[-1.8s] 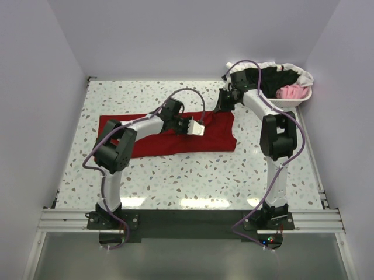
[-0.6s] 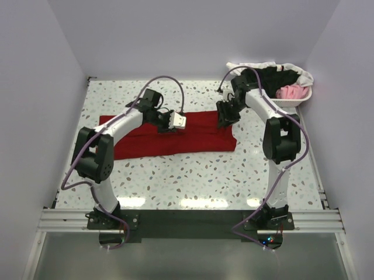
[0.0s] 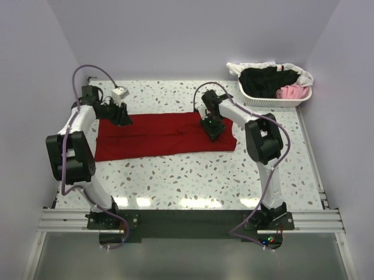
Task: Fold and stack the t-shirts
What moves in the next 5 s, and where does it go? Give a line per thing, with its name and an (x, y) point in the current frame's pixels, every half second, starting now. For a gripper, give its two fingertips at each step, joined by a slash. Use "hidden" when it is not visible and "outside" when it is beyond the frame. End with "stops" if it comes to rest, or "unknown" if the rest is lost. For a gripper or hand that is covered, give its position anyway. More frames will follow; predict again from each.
red t-shirt: (166, 135) (160, 129) (159, 127) (166, 134) (178, 146) (184, 138) (188, 131) (189, 131) stops
robot's left gripper: (130, 120)/(133, 122) (104, 101)/(113, 109) (131, 142)/(131, 142) (151, 162)/(151, 162) (188, 160)/(188, 160) (163, 142)/(163, 142) (165, 154)/(165, 154) (174, 171)/(174, 171) (173, 159)/(173, 159) (168, 157)/(168, 157) (165, 155)/(165, 155)
robot's right gripper: (213, 141)/(215, 139) (207, 108)/(211, 103) (203, 93)/(212, 86) (208, 114)/(219, 108) (215, 119)/(220, 116) (213, 115)/(214, 114) (206, 96)/(210, 91) (205, 92)/(215, 81) (215, 143)/(220, 140) (195, 167)/(202, 160) (192, 169)/(198, 164)

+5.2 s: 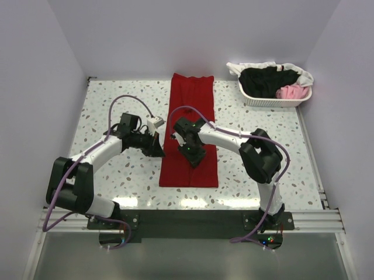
red t-shirt: (191, 132) (190, 132) (190, 132) (190, 132) (190, 132) (190, 132) (190, 132) (190, 140) (191, 133) (191, 126) (191, 124)
robot's left gripper: (165, 155)/(165, 155) (165, 156)/(165, 156) (165, 155)/(166, 156) (158, 125)/(163, 147) (162, 181)/(159, 188) (164, 182)/(161, 187) (166, 182)/(166, 182) (172, 191)/(172, 191) (175, 160)/(175, 160) (176, 135)/(176, 135) (175, 127)/(175, 127)
robot's right gripper: (194, 167)/(196, 165) (192, 167)/(192, 167) (188, 169)/(192, 166) (198, 134)/(207, 113) (219, 190)/(215, 179) (216, 192)/(212, 184) (210, 185)/(210, 185) (209, 193)/(209, 193) (209, 159)/(209, 159) (209, 135)/(209, 135) (209, 128)/(209, 128)

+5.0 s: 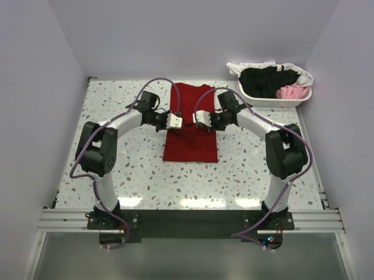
red t-shirt: (191, 124) (191, 124) (191, 124) (191, 124) (191, 124) (192, 119) (193, 129) (196, 143) (195, 146) (190, 166) (188, 175)
robot's left gripper: (175, 127)/(175, 127) (174, 121)/(174, 125) (165, 132)/(164, 139) (167, 156)/(165, 163) (167, 160)/(167, 160) (169, 145)/(169, 145) (168, 156)/(168, 156) (170, 160)/(170, 160) (173, 132)/(173, 132) (166, 153)/(166, 153) (172, 155)/(171, 162)
robot's right gripper: (209, 128)/(209, 128) (211, 131)/(210, 126) (213, 135)/(212, 127) (214, 166)/(212, 158) (212, 161)/(212, 160) (212, 142)/(212, 142) (217, 156)/(217, 156) (225, 158)/(225, 158) (217, 134)/(217, 134) (214, 155)/(214, 155) (211, 153)/(212, 147)

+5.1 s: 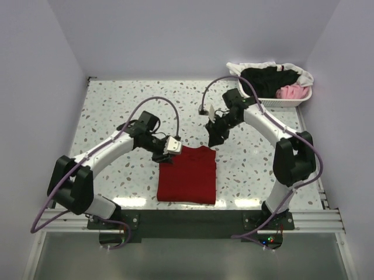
red t-shirt: (188, 176) (188, 176) (188, 176) (188, 175) (189, 173) (188, 170) (189, 169) (189, 169) (189, 169) (188, 168) (187, 164)
robot's left gripper: (175, 156)/(174, 163) (186, 156)/(184, 163) (186, 162)/(186, 164) (188, 161)/(188, 161) (189, 146)/(189, 146) (186, 142)/(186, 142) (172, 133)/(173, 142) (164, 136)/(166, 143) (166, 138)/(168, 144) (168, 145)/(168, 145) (163, 137)/(163, 137)
robot's right gripper: (208, 147)/(210, 142) (195, 145)/(197, 144) (190, 152)/(192, 151) (190, 155)/(191, 154) (190, 157)/(190, 156) (190, 157)/(191, 156) (191, 142)/(194, 138) (211, 143)/(214, 137) (212, 150)/(214, 145) (212, 148)/(212, 148) (214, 142)/(214, 142)

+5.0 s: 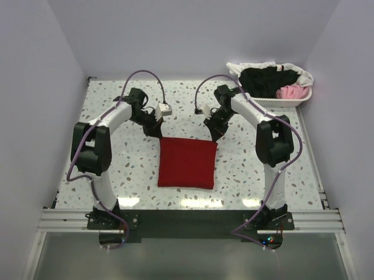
red t-shirt: (187, 163) (182, 156) (182, 155) (182, 155) (183, 156) (188, 154) (191, 151) (192, 151) (194, 151) (197, 150) (200, 148)
robot's left gripper: (162, 137)/(162, 137) (162, 132)/(162, 132) (162, 131)/(163, 132) (163, 129)/(163, 129) (162, 127)/(162, 127) (163, 125)/(163, 125) (164, 127)/(167, 130) (181, 151)/(184, 155) (180, 168)/(182, 166) (177, 140)/(179, 143) (181, 134)/(184, 134)
robot's right gripper: (214, 141)/(214, 141) (215, 131)/(215, 131) (206, 132)/(211, 128) (208, 141)/(212, 138) (211, 140)/(211, 140) (218, 140)/(218, 140) (217, 134)/(220, 131) (198, 144)/(207, 141) (199, 164)/(206, 171) (202, 135)/(208, 138) (205, 129)/(211, 135)

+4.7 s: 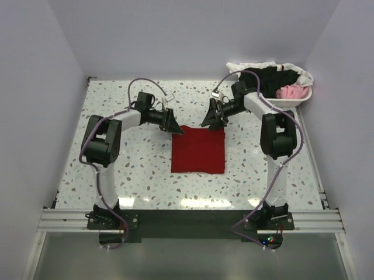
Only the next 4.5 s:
red t-shirt: (198, 150) (202, 147) (202, 147) (237, 149) (282, 152) (288, 149) (286, 141) (283, 136) (280, 136) (279, 135)
robot's left gripper: (181, 131)/(184, 133) (175, 132)/(180, 131) (138, 108)/(150, 112) (132, 114)/(145, 120) (134, 111)/(146, 116) (135, 109)/(147, 114) (135, 107)/(147, 112) (135, 107)/(147, 112) (134, 103)/(146, 108) (124, 97)/(140, 102)
robot's right gripper: (202, 126)/(208, 129) (211, 123)/(217, 128) (190, 140)/(204, 131) (202, 153)/(216, 143) (271, 160)/(284, 151) (283, 159)/(292, 149) (276, 148)/(287, 138) (271, 143)/(284, 135) (270, 143)/(281, 133) (269, 107)/(285, 98)

